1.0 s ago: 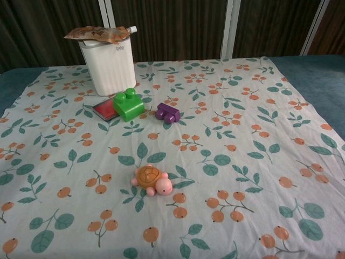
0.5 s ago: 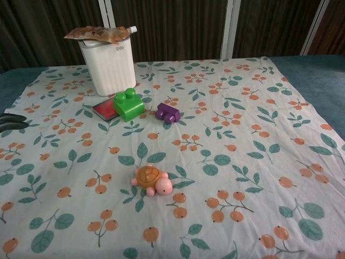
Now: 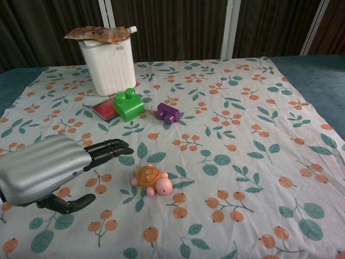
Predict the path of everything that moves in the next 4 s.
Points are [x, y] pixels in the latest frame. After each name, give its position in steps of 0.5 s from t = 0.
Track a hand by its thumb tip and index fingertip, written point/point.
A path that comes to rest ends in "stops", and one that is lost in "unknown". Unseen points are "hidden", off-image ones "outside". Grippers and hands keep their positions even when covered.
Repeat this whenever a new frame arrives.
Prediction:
orange and pink toy turtle: [152, 180] [152, 180] [150, 179] [148, 174] [150, 178] [151, 180] [152, 179] [158, 187] [157, 189]
five-fingered robot hand: [95, 196]/[134, 151] [128, 195]/[165, 155] [139, 192]/[161, 170] [144, 182]/[157, 168] [143, 186]/[165, 163] [143, 188]/[169, 160] [148, 182]/[160, 167] [138, 184]/[173, 143] [96, 173]/[133, 125]

